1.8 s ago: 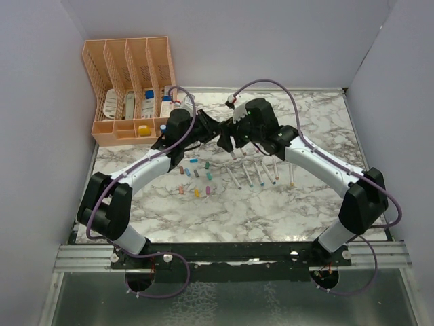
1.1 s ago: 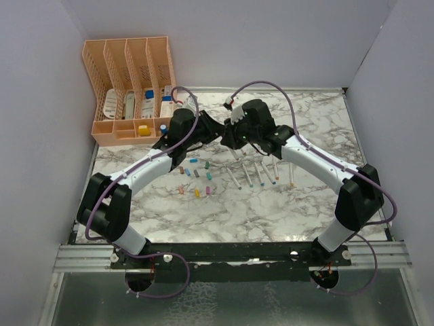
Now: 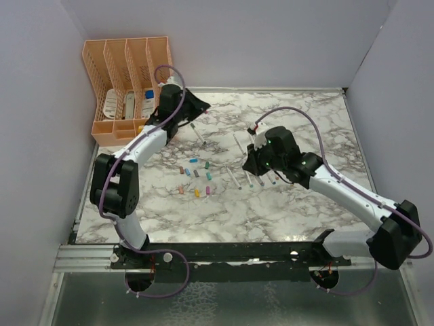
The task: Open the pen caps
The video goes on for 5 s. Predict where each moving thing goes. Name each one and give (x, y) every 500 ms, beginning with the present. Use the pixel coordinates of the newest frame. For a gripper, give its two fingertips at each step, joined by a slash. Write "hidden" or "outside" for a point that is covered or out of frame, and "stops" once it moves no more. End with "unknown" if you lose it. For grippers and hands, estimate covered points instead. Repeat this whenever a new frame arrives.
white pen with pink tip: (249, 173) (262, 143) (270, 127) (271, 131) (271, 136) stops
pink pen cap: (206, 111) (212, 141) (215, 159) hidden hidden (215, 185) stops
robot's left gripper: (208, 107)/(210, 106) (206, 126)/(208, 125) (212, 163)/(214, 162) (214, 176)/(216, 175) (215, 181)/(217, 181) (211, 182)/(218, 181) (197, 155)/(219, 151) (176, 156)/(197, 148) (166, 163)/(187, 154) (160, 166)/(181, 156) (156, 167)/(177, 156)
robot's right gripper: (245, 166)/(246, 165) (252, 138)/(253, 137) (271, 118)/(272, 118) (268, 126)/(270, 126) (267, 130)/(269, 130) (265, 133)/(269, 133) (259, 121)/(275, 119) (212, 117)/(230, 108) (196, 135)/(209, 127) (191, 139)/(201, 132) (193, 139)/(199, 135)

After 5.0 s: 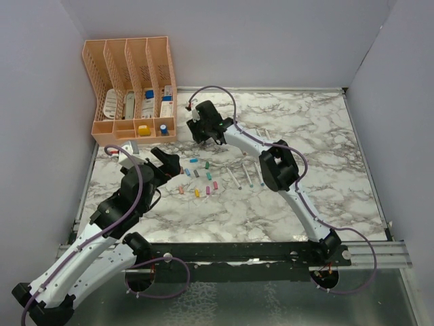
white pen with green tip: (199, 134) (199, 137) (217, 137) (231, 137) (233, 142) (232, 141) (231, 141) (231, 141) (232, 142) (233, 145) (234, 147)
green pen cap: hidden (191, 130) (209, 128) (223, 126) (225, 131) (224, 130) hidden hidden hidden hidden hidden
robot's left gripper: (156, 167)/(177, 156) (157, 167)/(178, 156) (178, 146)/(200, 137) (203, 120)/(219, 110) (216, 125)/(227, 117) (222, 130)/(229, 124) (225, 129)/(229, 125) (227, 126)/(228, 125) (228, 126)/(229, 125) stops
robot's right gripper: (193, 139)/(199, 135) (199, 139)/(200, 139) (216, 130)/(217, 129) (234, 141)/(235, 141) (235, 145)/(236, 144) (232, 141)/(233, 140) (231, 142)/(232, 141) (231, 142)/(231, 141) (221, 141)/(236, 131) (222, 141)/(229, 137) (225, 140)/(227, 139)

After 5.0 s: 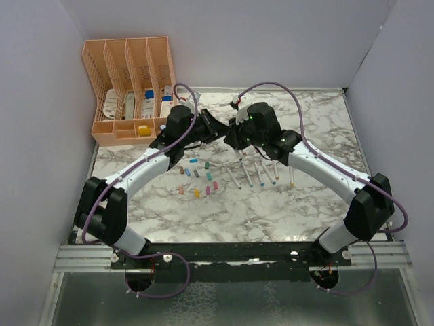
white pen with green tip: (233, 145) (247, 169) (272, 140) (277, 132) (278, 135) stops
robot's left gripper: (230, 129)/(231, 128) (218, 108)/(220, 107) (213, 130)/(214, 129) (207, 165)/(209, 164) (207, 178)/(208, 178) (208, 178)/(210, 178) (215, 167)/(217, 167) (213, 173)/(217, 172) (204, 154)/(225, 152) (175, 149)/(199, 145) (142, 169)/(164, 159)
robot's right gripper: (225, 140)/(227, 139) (236, 159)/(238, 158) (264, 132)/(266, 132) (274, 124)/(275, 124) (278, 129)/(280, 129) (277, 132)/(280, 132) (272, 130)/(285, 130) (276, 103)/(295, 103) (279, 108)/(301, 107) (288, 132)/(310, 137) (319, 138)/(340, 154)

